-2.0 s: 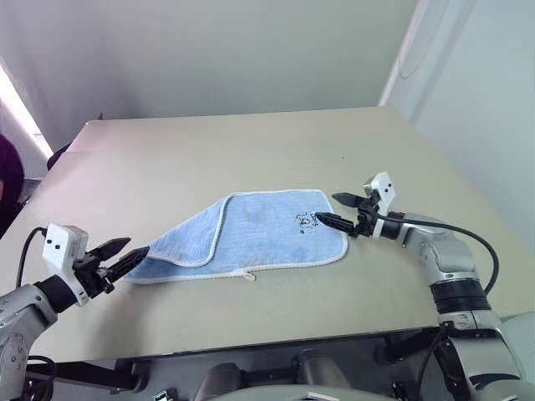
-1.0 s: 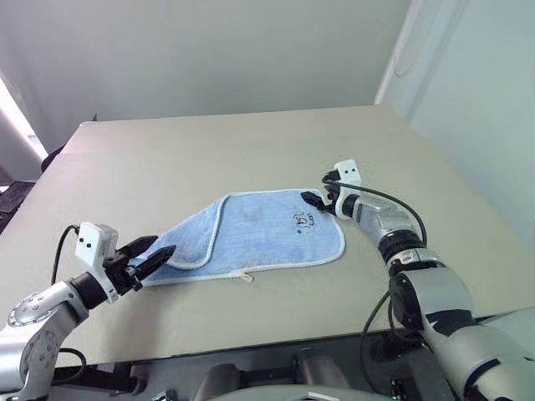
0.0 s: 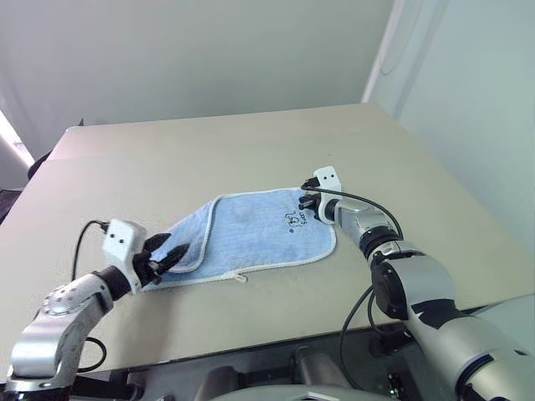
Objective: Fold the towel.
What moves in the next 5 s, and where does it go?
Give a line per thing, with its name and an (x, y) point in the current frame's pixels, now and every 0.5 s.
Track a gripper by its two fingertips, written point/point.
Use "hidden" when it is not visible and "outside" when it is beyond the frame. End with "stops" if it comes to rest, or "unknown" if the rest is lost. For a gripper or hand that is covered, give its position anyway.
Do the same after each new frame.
light blue towel: (237, 238) (237, 238) (238, 238) (226, 223) (222, 146) (230, 184) (228, 239) (232, 261) (237, 261) stops
left gripper: (171, 234)/(190, 244) (188, 253)/(204, 266) (195, 258)/(198, 261) (125, 192)/(128, 195) (113, 107)/(115, 110) (112, 182)/(115, 185) (97, 237)/(100, 240) (110, 250)/(113, 252) (115, 237)/(130, 245) (129, 233)/(148, 243) (174, 256)/(188, 268)
right gripper: (303, 187)/(300, 197) (304, 187)/(302, 197) (304, 187)/(302, 197) (309, 170)/(307, 172) (318, 112)/(316, 114) (334, 158)/(329, 160) (345, 213)/(341, 216) (345, 238)/(342, 240) (348, 226)/(331, 235) (354, 226)/(360, 231) (363, 253)/(369, 258)

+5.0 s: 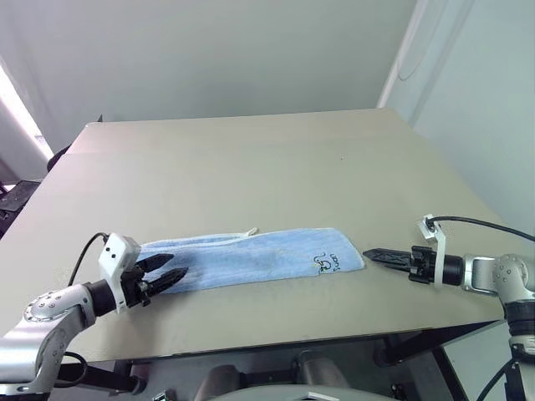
light blue towel: (237, 261) (234, 261) (230, 260) (272, 256) (286, 253) (272, 257) (263, 261) (263, 261) (255, 262) (256, 262) (265, 261)
left gripper: (174, 256)/(188, 268) (183, 260)/(198, 273) (187, 262)/(202, 277) (185, 253)/(199, 268) (184, 247)/(197, 262) (186, 252)/(200, 266) (190, 253)/(204, 268) (187, 255)/(201, 269) (162, 257)/(178, 268) (171, 270)/(187, 274) (206, 266)/(203, 272)
right gripper: (363, 253)/(369, 258) (348, 254)/(357, 261) (333, 254)/(344, 262) (376, 238)/(383, 244) (376, 225)/(380, 228) (325, 244)/(324, 252) (288, 256)/(280, 271) (285, 205)/(274, 223) (270, 232)/(260, 256) (274, 194)/(257, 210) (283, 194)/(263, 207)

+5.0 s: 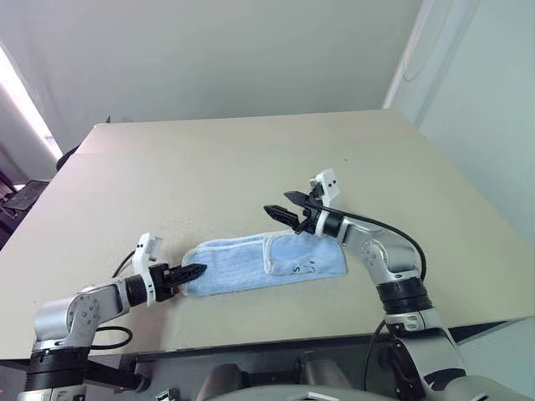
light blue towel: (265, 261) (249, 263) (229, 264) (235, 264) (234, 262) (238, 260) (235, 260) (237, 263) (234, 261) (248, 263) (243, 262)
left gripper: (206, 266)/(203, 272) (186, 268)/(183, 271) (168, 267)/(165, 270) (190, 274)/(186, 278) (184, 261)/(182, 266) (191, 257)/(188, 261) (176, 250)/(174, 254) (171, 243)/(169, 246) (169, 237)/(166, 241) (214, 236)/(210, 240) (211, 235)/(208, 238)
right gripper: (283, 194)/(263, 207) (297, 197)/(277, 211) (312, 201)/(293, 216) (315, 203)/(294, 218) (316, 205)/(295, 220) (318, 205)/(297, 221) (321, 206)/(299, 219) (324, 204)/(302, 216) (324, 204)/(302, 216) (324, 202)/(306, 220) (329, 215)/(317, 245)

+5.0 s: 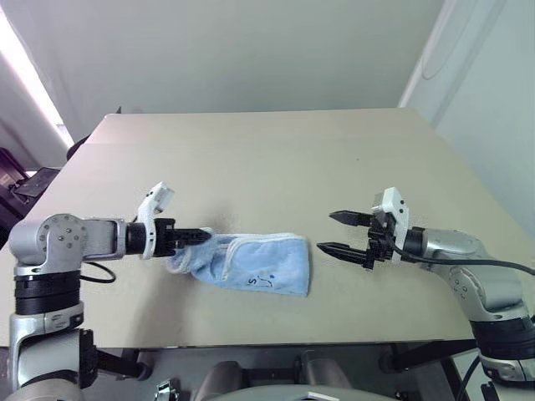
light blue towel: (243, 262) (238, 262) (238, 262) (234, 262) (237, 262) (237, 263) (237, 262) (237, 262) (240, 263) (240, 263) (222, 253)
left gripper: (211, 235)/(208, 238) (176, 243)/(174, 247) (190, 245)/(181, 250) (180, 251)/(176, 255) (180, 253)/(176, 257) (178, 244)/(176, 248) (181, 235)/(178, 239) (188, 239)/(183, 242) (192, 242)/(189, 246) (190, 241)/(188, 245) (166, 219)/(162, 222)
right gripper: (329, 215)/(317, 245) (323, 218)/(311, 246) (324, 219)/(311, 246) (326, 220)/(311, 246) (326, 220)/(310, 246) (328, 217)/(312, 242) (324, 217)/(308, 242) (325, 216)/(308, 240) (328, 216)/(310, 241) (329, 214)/(311, 238) (325, 212)/(308, 236)

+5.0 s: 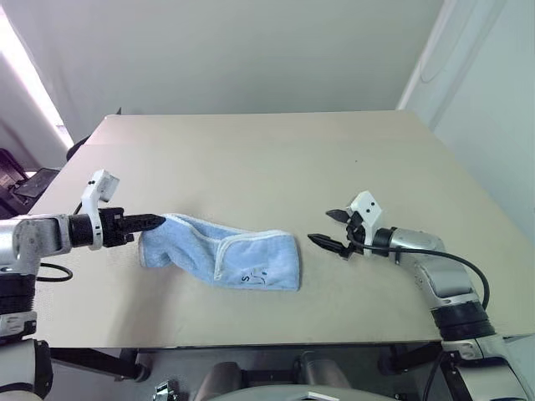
light blue towel: (222, 253) (238, 257) (252, 258) (260, 261) (259, 261) (258, 261) (264, 261) (267, 261) (264, 260) (259, 260) (252, 260)
left gripper: (166, 219)/(162, 222) (205, 224)/(201, 227) (249, 220)/(247, 223) (274, 232)/(271, 235) (260, 222)/(265, 233) (240, 206)/(256, 226) (273, 221)/(287, 245) (278, 218)/(293, 244) (237, 212)/(250, 240) (228, 216)/(244, 244) (228, 216)/(245, 242)
right gripper: (325, 212)/(308, 236) (318, 214)/(303, 237) (322, 218)/(310, 250) (325, 221)/(312, 251) (326, 220)/(312, 251) (327, 220)/(312, 250) (328, 220)/(313, 248) (321, 230)/(310, 253) (298, 249)/(303, 258) (281, 264)/(291, 268) (260, 262)/(269, 266)

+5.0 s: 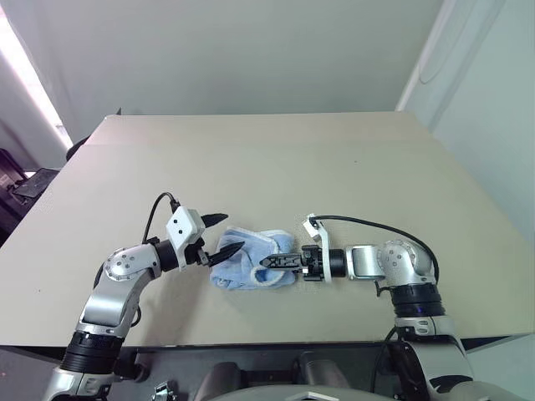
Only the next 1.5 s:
light blue towel: (252, 260) (249, 256) (246, 216) (247, 210)
left gripper: (228, 216)/(245, 242) (211, 206)/(230, 229) (169, 213)/(189, 232) (148, 241)/(168, 264)
right gripper: (260, 262)/(269, 266) (262, 256)/(268, 259) (256, 213)/(261, 217) (257, 210)/(262, 214)

